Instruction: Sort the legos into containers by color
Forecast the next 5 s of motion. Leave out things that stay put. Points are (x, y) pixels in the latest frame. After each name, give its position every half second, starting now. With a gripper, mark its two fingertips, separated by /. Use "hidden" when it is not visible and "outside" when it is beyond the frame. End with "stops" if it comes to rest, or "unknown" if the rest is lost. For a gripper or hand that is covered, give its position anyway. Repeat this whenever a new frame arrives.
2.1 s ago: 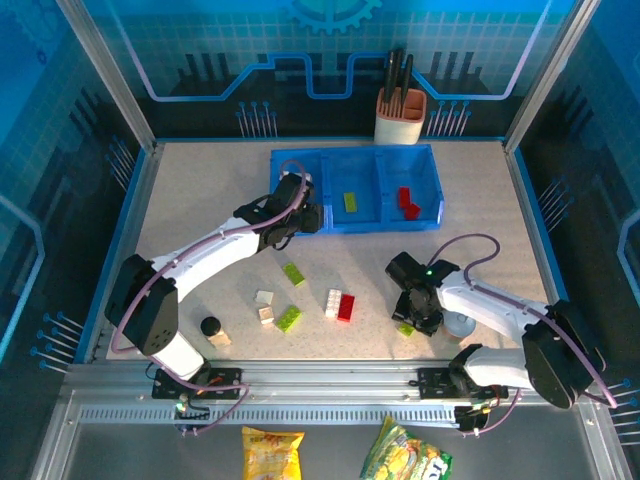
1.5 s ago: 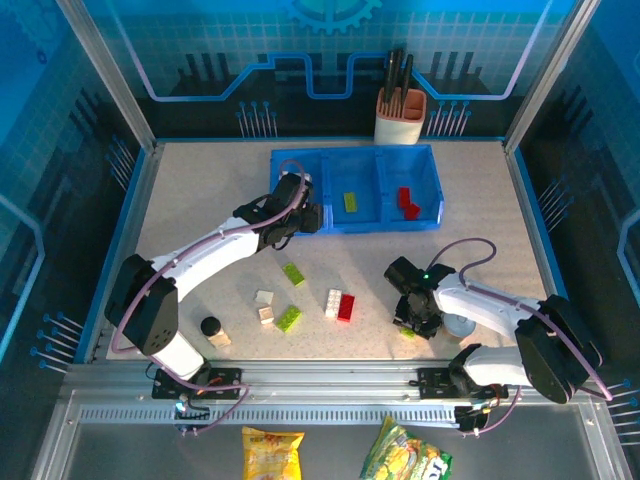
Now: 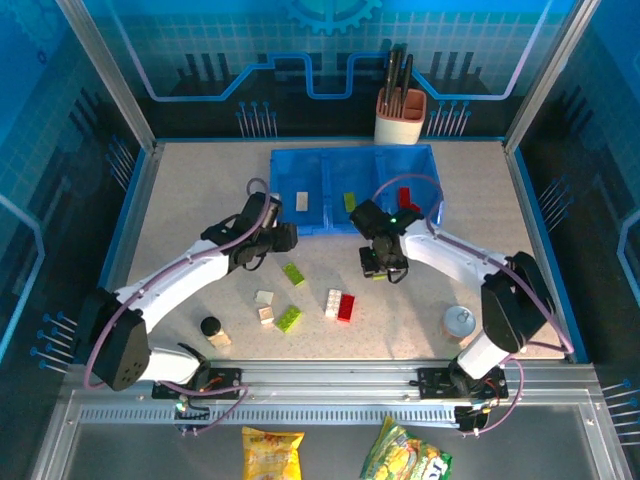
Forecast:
green lego brick: (380, 272) (366, 235) (367, 214) (366, 209) stops
robot's left gripper: (274, 234)/(290, 234) (264, 252)/(282, 250) (260, 258)/(278, 256) (257, 260)/(275, 258) (256, 260)/(275, 259) (258, 262)/(276, 260) (263, 265)/(281, 263) (268, 261)/(287, 259) (279, 261)/(300, 258) (281, 272)/(305, 269) (286, 275)/(304, 272)
robot's right gripper: (373, 272)/(384, 270) (359, 236)/(370, 234) (361, 216)/(372, 214) (359, 210)/(370, 208) (360, 211)/(373, 208) (360, 210)/(373, 207) (362, 203)/(377, 200) (375, 217)/(390, 215) (388, 236)/(403, 234) (396, 238)/(411, 236) (396, 238)/(412, 236)

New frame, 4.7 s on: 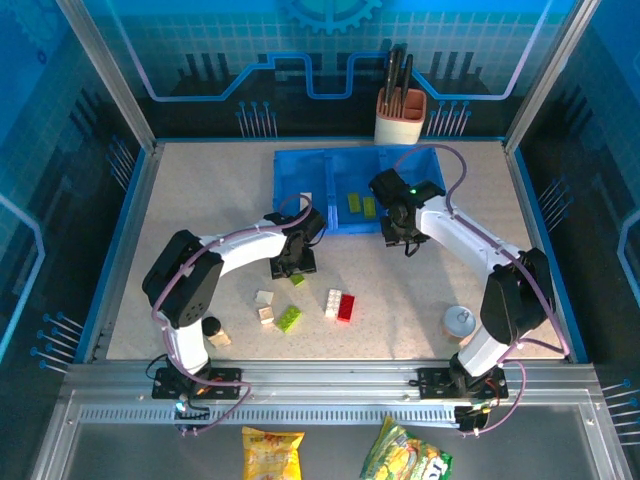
green lego brick: (293, 274) (294, 274) (296, 275) (310, 259) (327, 244) (348, 226) (354, 213) hidden hidden hidden (349, 214)
robot's left gripper: (284, 274)/(305, 270) (288, 275)/(303, 273) (290, 275)/(302, 274) (296, 267)/(308, 266) (321, 241)/(333, 240) (342, 223)/(354, 223) (349, 202)/(361, 203) (343, 204)/(356, 205) (342, 208)/(357, 210) (344, 209)/(360, 211) (316, 223)/(332, 223)
robot's right gripper: (396, 239)/(412, 237) (396, 238)/(412, 236) (397, 238)/(412, 236) (400, 239)/(416, 238) (414, 245)/(430, 244) (421, 247)/(437, 246) (426, 247)/(442, 246) (435, 244)/(452, 244) (434, 246)/(451, 246) (420, 251)/(436, 250) (391, 267)/(406, 266)

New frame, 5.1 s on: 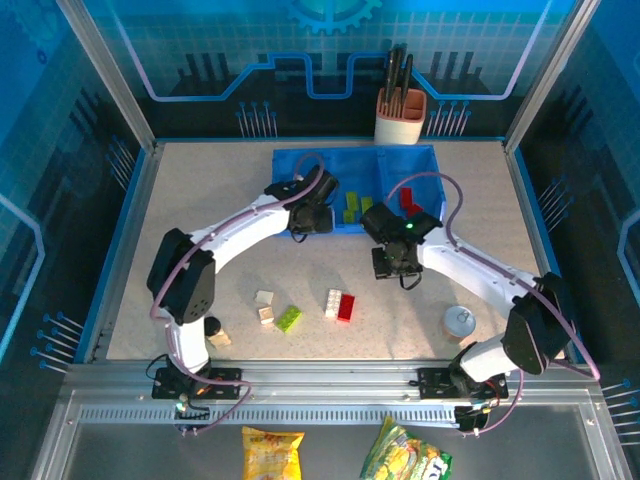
red lego brick: (346, 308) (346, 308) (346, 308) (346, 308) (349, 309) (352, 309) (352, 309) (364, 292) (393, 259) (406, 225) (407, 205)
robot's left gripper: (308, 226)/(324, 225) (283, 231)/(299, 228) (277, 234)/(292, 231) (276, 233)/(292, 230) (277, 233)/(293, 230) (277, 233)/(293, 230) (277, 233)/(293, 230) (275, 236)/(291, 233) (270, 241)/(288, 238) (267, 244)/(284, 241) (263, 248)/(281, 245)
robot's right gripper: (384, 271)/(400, 269) (350, 300)/(366, 297) (339, 307)/(356, 305) (339, 308)/(354, 307) (343, 310)/(359, 308) (346, 312)/(362, 310) (347, 312)/(360, 310) (356, 295)/(369, 293) (390, 261)/(402, 261) (408, 219)/(419, 219) (398, 205)/(408, 206)

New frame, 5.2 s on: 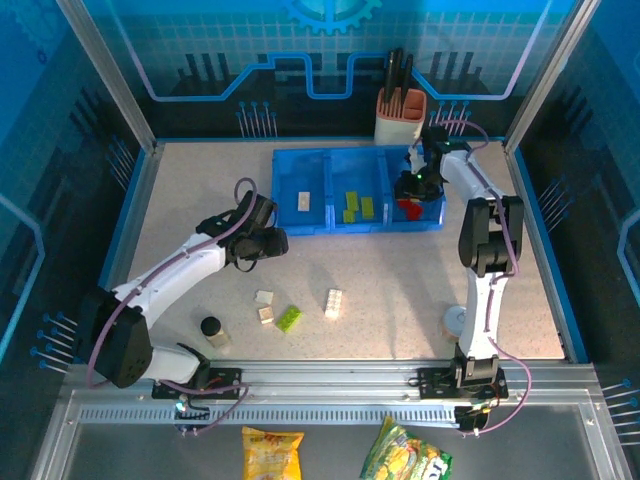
robot's left gripper: (262, 248)/(280, 244) (260, 250)/(278, 246) (257, 259)/(275, 255) (249, 282)/(268, 279) (251, 290)/(271, 289) (252, 296)/(274, 296) (252, 299)/(274, 300) (255, 299)/(273, 300) (257, 298)/(272, 299) (262, 282)/(278, 282) (279, 238)/(295, 238)
robot's right gripper: (397, 199)/(407, 200) (392, 195)/(403, 197) (396, 193)/(407, 194) (401, 197)/(414, 198) (398, 204)/(412, 204) (393, 210)/(407, 210) (391, 213)/(405, 212) (392, 213)/(405, 213) (393, 214)/(406, 214) (398, 212)/(411, 211) (405, 218)/(419, 218)

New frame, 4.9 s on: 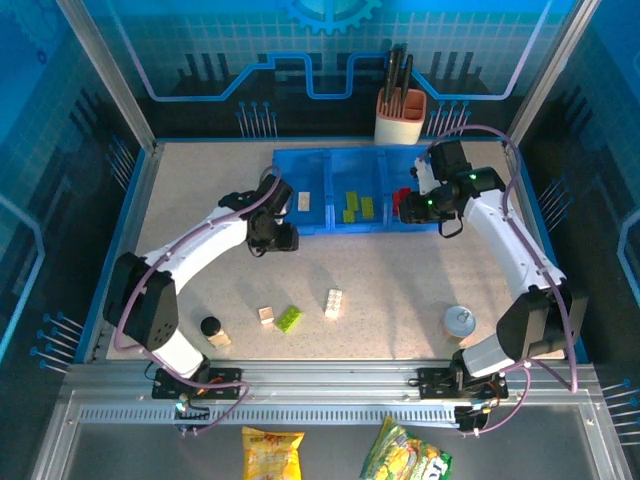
robot's left gripper: (275, 246)/(291, 246) (291, 216)/(307, 216) (298, 191)/(312, 190) (298, 186)/(312, 184) (296, 191)/(312, 189) (295, 186)/(311, 184) (288, 193)/(305, 191) (278, 211)/(296, 208) (276, 207)/(293, 205) (269, 211)/(286, 209) (262, 216)/(280, 214)
robot's right gripper: (404, 216)/(418, 215) (411, 226)/(425, 225) (417, 231)/(431, 230) (420, 234)/(434, 233) (420, 234)/(435, 233) (414, 236)/(429, 235) (389, 251)/(403, 249) (364, 270)/(379, 268) (335, 296)/(352, 293) (325, 302)/(343, 301) (327, 307)/(341, 307)

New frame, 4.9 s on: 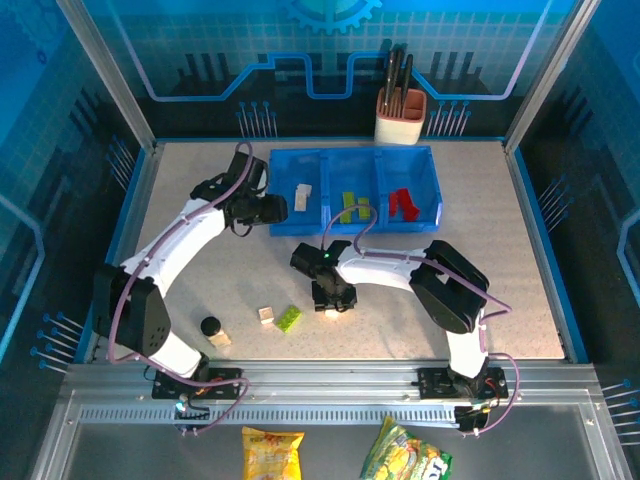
long white lego brick: (333, 303) (333, 304) (326, 292) (312, 265) (303, 242) (295, 218) (290, 207) (283, 212) stops
robot's left gripper: (264, 215)/(281, 213) (258, 221)/(276, 219) (253, 244)/(270, 241) (248, 269)/(265, 265) (247, 287)/(263, 281) (249, 297)/(266, 291) (250, 302)/(268, 296) (250, 307)/(267, 302) (250, 313)/(267, 308) (250, 320)/(271, 314) (255, 319)/(276, 314)
robot's right gripper: (326, 307)/(342, 306) (327, 307)/(340, 307) (321, 297)/(333, 296) (304, 265)/(316, 264) (288, 227)/(299, 226) (284, 211)/(294, 211) (284, 210)/(294, 211) (280, 208)/(293, 209) (281, 196)/(293, 197) (287, 195)/(300, 196) (298, 201)/(311, 202)

